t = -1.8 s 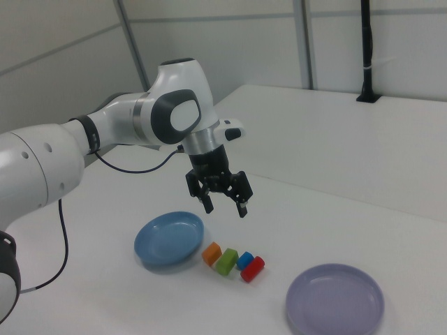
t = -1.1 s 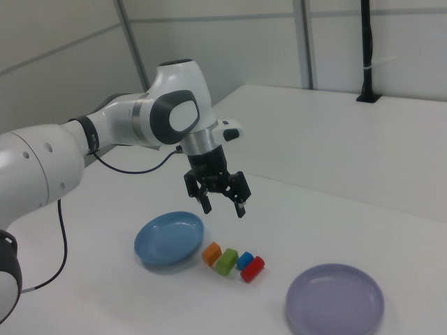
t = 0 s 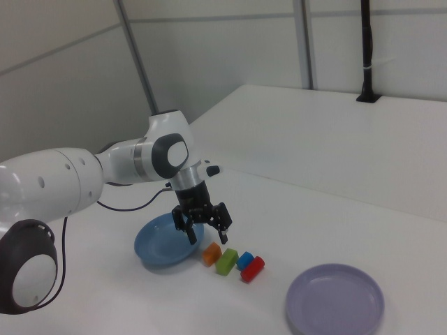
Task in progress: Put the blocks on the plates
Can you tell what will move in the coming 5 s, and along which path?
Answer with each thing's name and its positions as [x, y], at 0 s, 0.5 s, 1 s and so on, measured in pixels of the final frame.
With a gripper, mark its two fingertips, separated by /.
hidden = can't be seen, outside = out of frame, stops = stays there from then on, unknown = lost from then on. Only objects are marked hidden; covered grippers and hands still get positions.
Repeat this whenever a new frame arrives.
orange block: [212, 254] [212, 254] [210, 254] [212, 254] [207, 252] [197, 246] [186, 240] stops
red cylinder block: [253, 269] [253, 269] [253, 269] [262, 274] [270, 279] [274, 281] [278, 284] [283, 287] stops
gripper: [224, 242]/[196, 243] [229, 249]/[202, 250] [225, 252]/[200, 253] [219, 255]/[208, 255] [220, 253]/[210, 253] [210, 233]/[199, 234] [182, 232]/[172, 234] [188, 236]/[177, 237] [199, 224]/[174, 226] [224, 248]/[197, 249] [237, 267]/[211, 269]

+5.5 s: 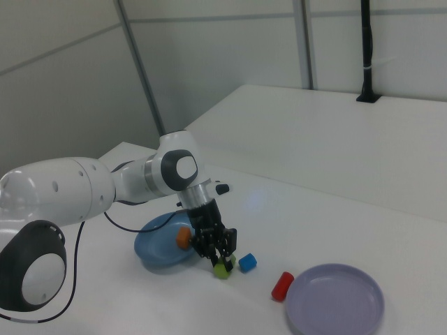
green block: [224, 266] [206, 250] [188, 235] [170, 225] [166, 229] [166, 237] [166, 240] stops
blue plate: [169, 239] [165, 238] stops
gripper: [231, 270]/[219, 271] [223, 259]/[214, 259] [191, 242]/[181, 243] [179, 227]/[169, 228] [168, 236]/[158, 239] [171, 242]/[161, 245] [183, 226]/[159, 232] [227, 225]/[199, 227] [275, 263]/[245, 261] [286, 287]/[256, 284] [281, 292]/[261, 290]

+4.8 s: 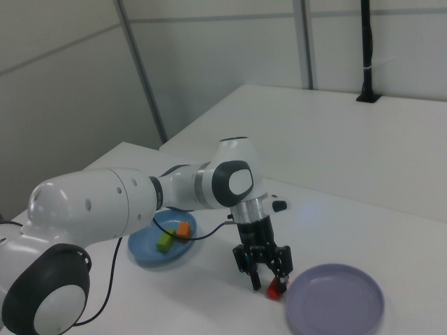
red cylinder block: [278, 285] [274, 284] [284, 270] [301, 271] [318, 285] [328, 291] [338, 297] [346, 303] [354, 309] [362, 315] [363, 315]
gripper: [284, 291]/[259, 288] [276, 293]/[265, 291] [281, 282]/[269, 281] [318, 282]/[305, 279] [325, 295]/[312, 293] [329, 273]/[298, 266] [256, 245]/[226, 238] [247, 245]/[226, 233] [257, 265]/[236, 254] [256, 270]/[244, 263] [257, 267]/[248, 262]

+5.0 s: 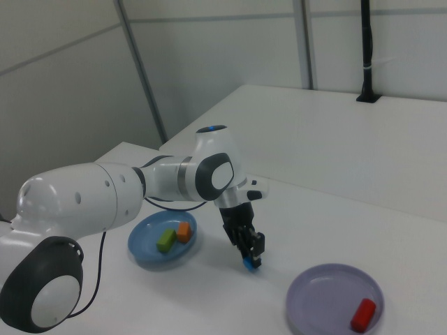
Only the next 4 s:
small blue block: [251, 262] [280, 271] [308, 281] [313, 287] stops
gripper: [257, 267]/[248, 262] [296, 270]/[288, 263] [316, 288]/[306, 281] [333, 299]/[311, 281] [295, 231]/[271, 217] [241, 200]/[218, 191] [232, 204]/[207, 194] [226, 202]/[201, 192] [226, 202]/[200, 193]

